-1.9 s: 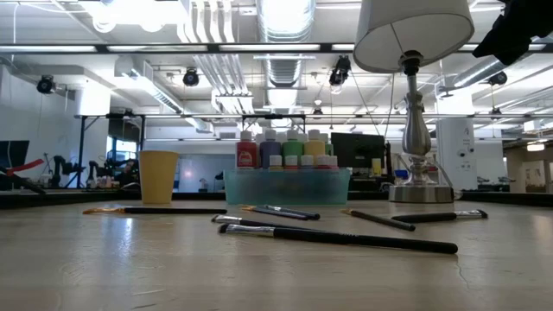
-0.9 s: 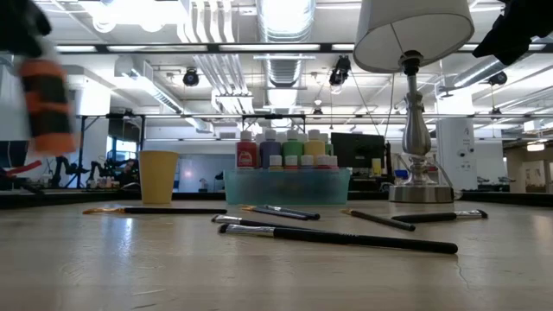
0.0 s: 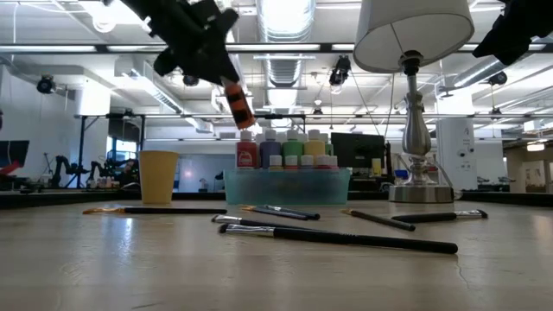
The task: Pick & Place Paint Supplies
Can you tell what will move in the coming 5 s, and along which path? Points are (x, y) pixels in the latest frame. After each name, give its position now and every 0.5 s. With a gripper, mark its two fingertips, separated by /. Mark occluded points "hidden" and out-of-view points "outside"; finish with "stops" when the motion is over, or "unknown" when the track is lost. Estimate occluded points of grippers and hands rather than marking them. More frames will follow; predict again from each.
orange paint bottle: (238, 102) (247, 125) (252, 135) (252, 140) (254, 149) (255, 155) (255, 160) (256, 173) (260, 178) stops
robot's left gripper: (226, 82)/(235, 78) (239, 107)/(248, 105) (244, 116)/(254, 115) (242, 121)/(252, 120) (244, 134)/(253, 133) (251, 138)/(260, 137) (247, 143)/(257, 142) (248, 157)/(258, 156) (254, 161)/(264, 161) (256, 163)/(267, 163) (255, 161)/(268, 160)

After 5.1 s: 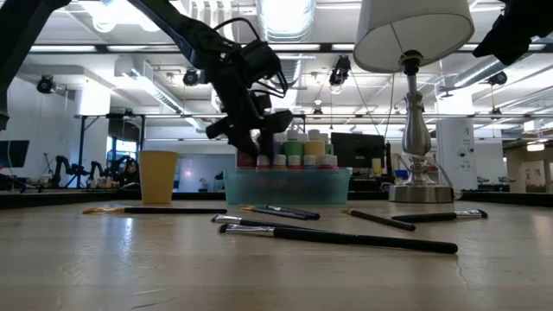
robot's left gripper: (256, 157)/(269, 157) (258, 139)/(271, 139) (274, 110)/(287, 108) (282, 69)/(294, 64) (276, 36)/(287, 30) (273, 30)/(284, 24) (262, 20)/(273, 15) (244, 5)/outside outside outside outside

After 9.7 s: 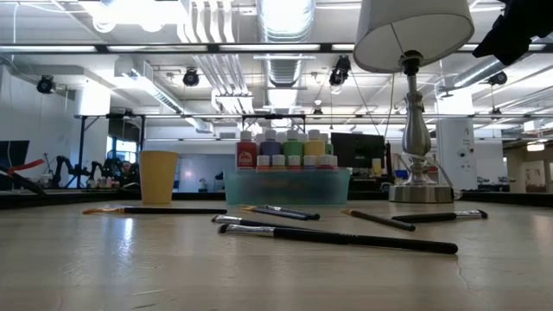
red paint bottle with black label: hidden hidden hidden (68, 118) (162, 115) (227, 118) (242, 128) (245, 128) (242, 137) (246, 149) (248, 164)
robot's left gripper: outside outside outside (77, 77)/(87, 71) (161, 82)/(173, 79) (220, 90)/(232, 87) (236, 103)/(247, 102) (238, 108)/(249, 106) (235, 119)/(245, 117) (238, 133)/(248, 131) (240, 147)/(250, 147)

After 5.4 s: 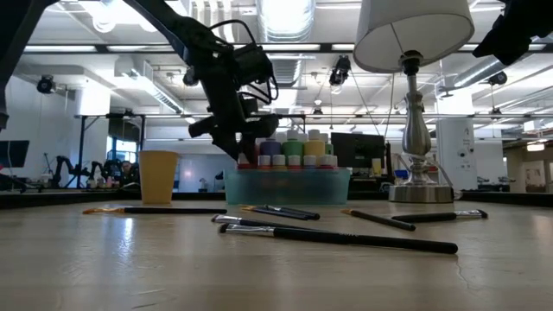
robot's left gripper: (240, 159)/(250, 160) (241, 163)/(252, 163) (240, 163)/(253, 164) (244, 152)/(260, 152) (253, 115)/(267, 111) (282, 107)/(290, 102) (286, 135)/(287, 135) (281, 157)/(281, 157) (281, 165)/(281, 165) stops

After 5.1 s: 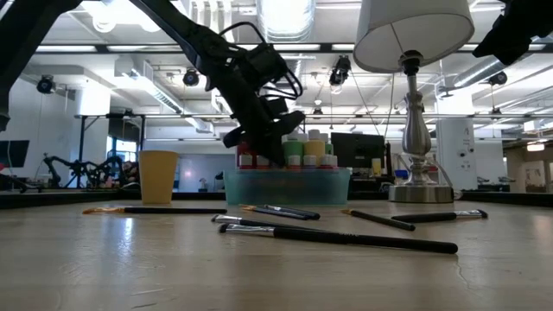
robot's left gripper: (281, 163)/(281, 163) (305, 141)/(305, 141) (332, 157)/(332, 157) (327, 167)/(327, 167) (324, 170)/(325, 170) (329, 145)/(330, 145) (298, 48)/(299, 48) (228, 19)/(228, 19) (205, 27)/(205, 27) (204, 38)/(204, 38) (200, 60)/(200, 60)
robot's right gripper: (476, 56)/(476, 56) (476, 55)/(475, 56) (476, 56)/(476, 56) (476, 56)/(475, 56) (476, 56)/(476, 56) (476, 56)/(475, 56) (476, 56)/(476, 56) (475, 54)/(475, 54) outside (389, 56)/(389, 56) (345, 102)/(345, 102)

